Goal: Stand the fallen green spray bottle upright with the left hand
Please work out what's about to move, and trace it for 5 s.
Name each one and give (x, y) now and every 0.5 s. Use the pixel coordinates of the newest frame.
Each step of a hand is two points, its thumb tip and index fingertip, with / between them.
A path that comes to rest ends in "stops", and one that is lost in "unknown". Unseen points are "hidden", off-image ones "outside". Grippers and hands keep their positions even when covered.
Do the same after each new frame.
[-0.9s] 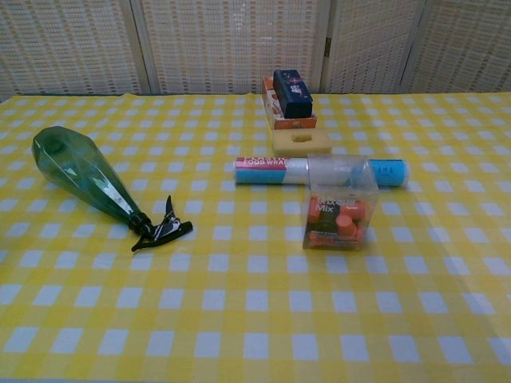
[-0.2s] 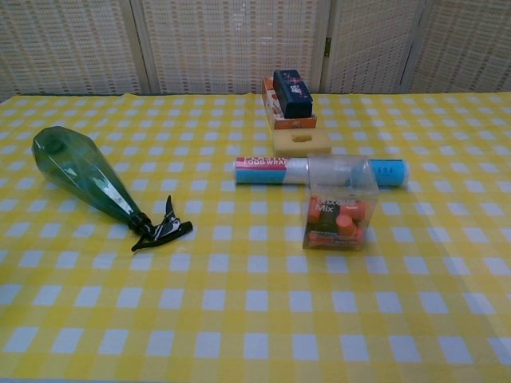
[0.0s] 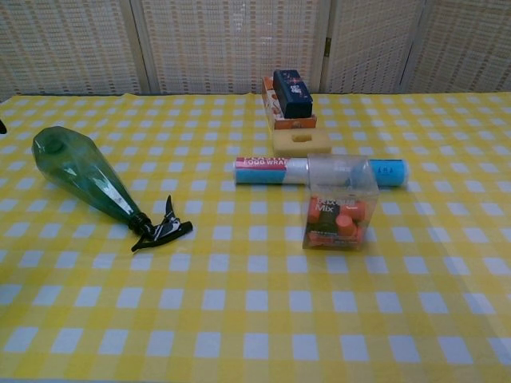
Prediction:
green spray bottle: (97, 184) (97, 184) (97, 184) (97, 184) (97, 184) (95, 183) (95, 180) (118, 156) (118, 126) (109, 111) (95, 117)
left robot hand: (0, 191)/(4, 132) (57, 211)/(98, 164) (79, 214)/(120, 175) (117, 230)/(156, 199) (121, 221)/(152, 197) (108, 223)/(137, 200) (110, 218)/(132, 200) (129, 171)/(147, 140) (107, 114)/(123, 89) (84, 79)/(99, 59) (69, 79)/(84, 63)

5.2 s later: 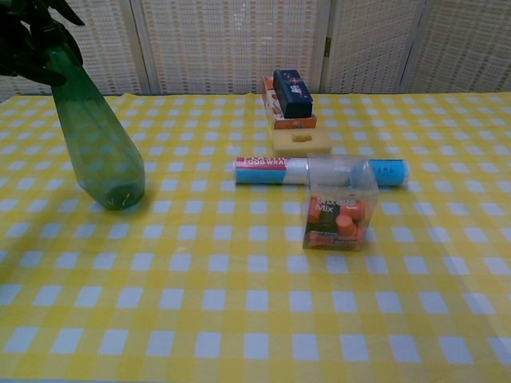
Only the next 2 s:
left robot hand: (65, 81)/(81, 65) (71, 91)/(86, 75) (63, 96)/(94, 55) (39, 106)/(65, 44) outside

